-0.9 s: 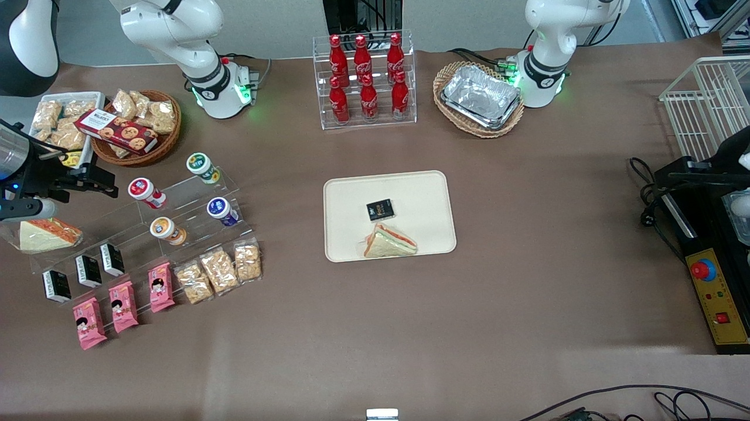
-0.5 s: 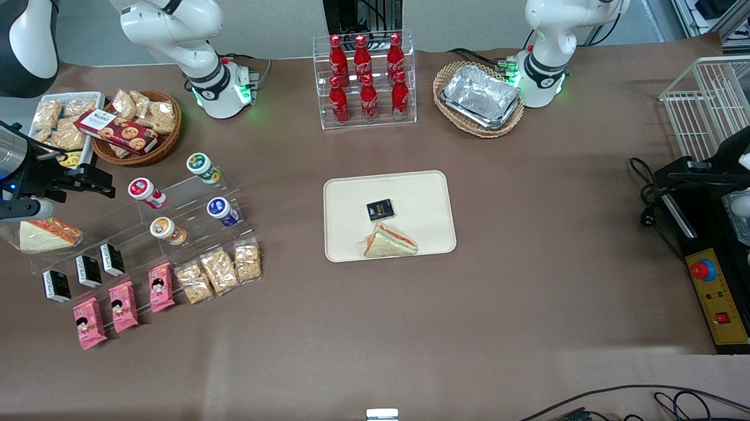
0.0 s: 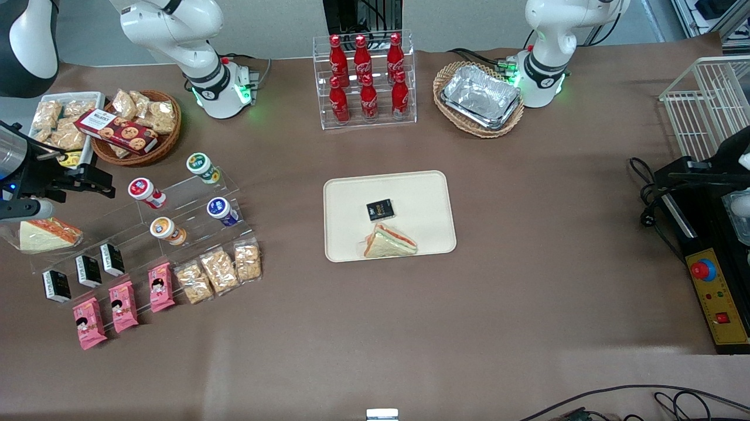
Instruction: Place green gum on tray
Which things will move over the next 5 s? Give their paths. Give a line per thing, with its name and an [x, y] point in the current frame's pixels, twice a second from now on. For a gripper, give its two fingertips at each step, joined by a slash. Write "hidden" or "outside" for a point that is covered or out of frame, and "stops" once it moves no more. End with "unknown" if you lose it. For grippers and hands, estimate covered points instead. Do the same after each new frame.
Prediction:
gripper: [67, 198]/[112, 194] [66, 198]/[111, 194] [73, 192]/[118, 186] [82, 176]/[128, 169] [100, 143]/[143, 137] [136, 139]/[174, 134] [157, 155]/[192, 152] [171, 166]/[203, 165] [181, 172]/[210, 171] [189, 173]/[211, 172] [192, 173]/[211, 172]

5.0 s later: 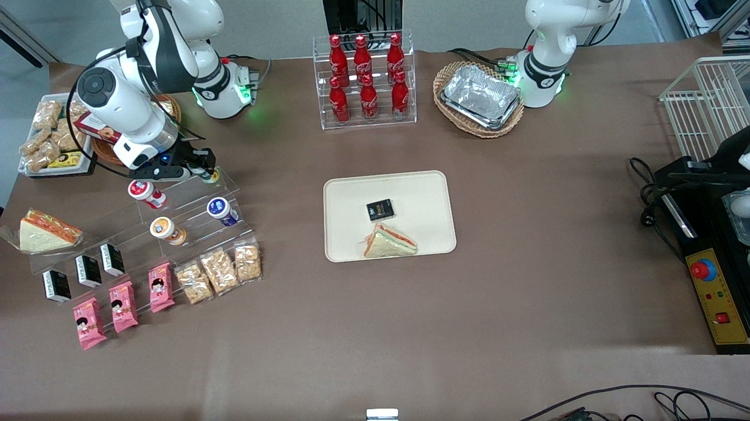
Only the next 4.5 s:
green-lidded gum bottle: [203, 167] [199, 153] [240, 138] [298, 154] [333, 175] [339, 191] stops
gripper: [192, 173]/[211, 172] [175, 156]/[196, 155] [230, 133]/[254, 133] [295, 140]/[317, 141] [322, 178]/[340, 180] [329, 195]/[347, 196] [330, 195]/[351, 197] [315, 196]/[345, 199] [234, 174]/[273, 176] [105, 186]/[146, 187]

